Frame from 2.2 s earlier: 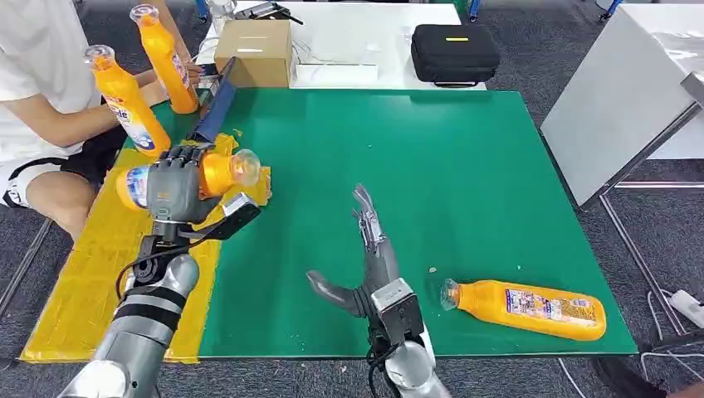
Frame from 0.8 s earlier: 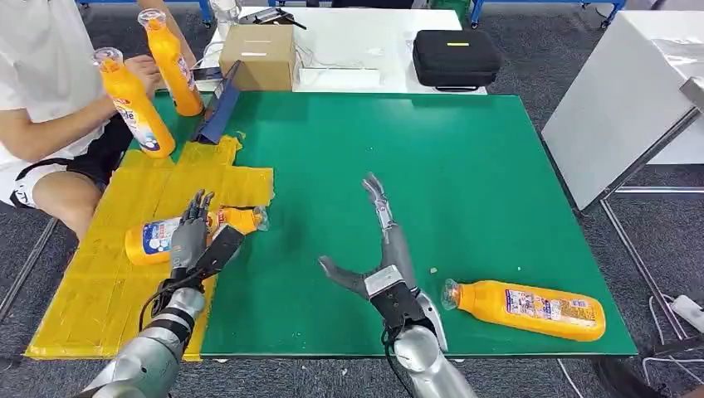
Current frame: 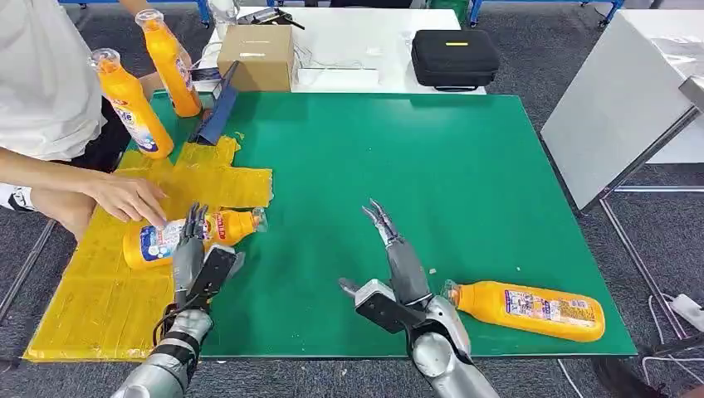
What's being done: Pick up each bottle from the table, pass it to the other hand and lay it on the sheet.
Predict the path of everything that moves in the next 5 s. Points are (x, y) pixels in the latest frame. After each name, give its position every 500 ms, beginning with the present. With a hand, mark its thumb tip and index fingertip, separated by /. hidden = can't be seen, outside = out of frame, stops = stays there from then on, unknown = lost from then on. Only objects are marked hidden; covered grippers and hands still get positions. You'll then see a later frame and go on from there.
orange detergent bottle: (190, 237) (187, 246) (122, 225) (57, 204) (58, 125) (141, 78) stops
orange detergent bottle: (527, 308) (527, 308) (527, 308) (527, 308) (527, 308) (527, 308) (527, 308) (519, 291) (491, 279) (448, 255) (413, 221)
left robot hand: (242, 254)/(207, 204) (254, 255)/(218, 203) (266, 253)/(228, 200) (277, 251)/(239, 196) (286, 249)/(246, 194) (293, 248)/(254, 192) (297, 245)/(259, 188) (299, 246)/(261, 188) (307, 250)/(269, 188) (336, 281)/(317, 209) (347, 281)/(332, 206)
right robot hand: (340, 280)/(363, 208) (422, 305)/(427, 236) (460, 314)/(462, 250) (498, 323)/(496, 263) (533, 331)/(532, 273) (561, 333)/(565, 278) (539, 328)/(542, 275) (526, 317)/(521, 270) (499, 307)/(497, 260) (463, 290)/(462, 240) (420, 262)/(434, 212)
human hand on the left: (166, 196)/(166, 223) (155, 223)/(158, 253) (104, 206)/(115, 213) (53, 188)/(72, 174) (63, 126)/(91, 145) (137, 111)/(148, 119) (121, 101)/(132, 108) outside outside outside outside

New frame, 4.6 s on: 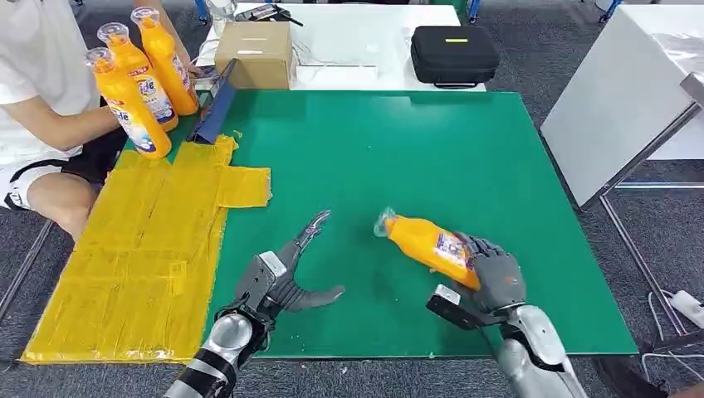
orange detergent bottle: (439, 250) (406, 214) (393, 210) (380, 210) (355, 217) (326, 216) (310, 216) (302, 216) (291, 223) (257, 216) (215, 204)
left robot hand: (343, 289)/(329, 214) (348, 279)/(333, 204) (345, 269)/(333, 202) (337, 241)/(326, 179) (340, 235)/(325, 174) (342, 235)/(329, 164) (339, 238)/(328, 166) (336, 239)/(331, 174) (329, 244)/(316, 193) (299, 229)/(270, 185) (246, 223)/(232, 173)
right robot hand: (455, 287)/(454, 235) (411, 256)/(429, 206) (392, 247)/(415, 200) (379, 249)/(401, 202) (357, 254)/(378, 210) (332, 259)/(352, 207) (318, 261)/(335, 206) (312, 263)/(328, 205) (302, 268)/(317, 210) (290, 279)/(315, 209) (304, 281)/(341, 206)

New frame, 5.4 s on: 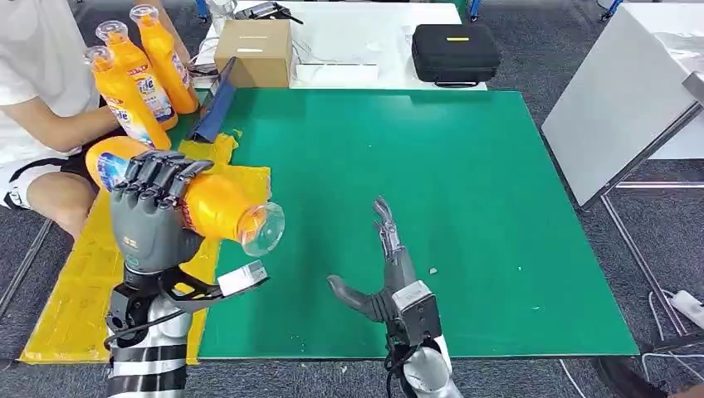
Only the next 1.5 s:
orange detergent bottle: (181, 194) (182, 207) (182, 221) (183, 230)
left robot hand: (194, 225)/(210, 165) (198, 231)/(208, 179) (203, 236)/(207, 193) (206, 240)/(206, 201)
right robot hand: (329, 278)/(375, 203) (337, 271)/(388, 196) (346, 263)/(400, 188) (351, 258)/(408, 184)

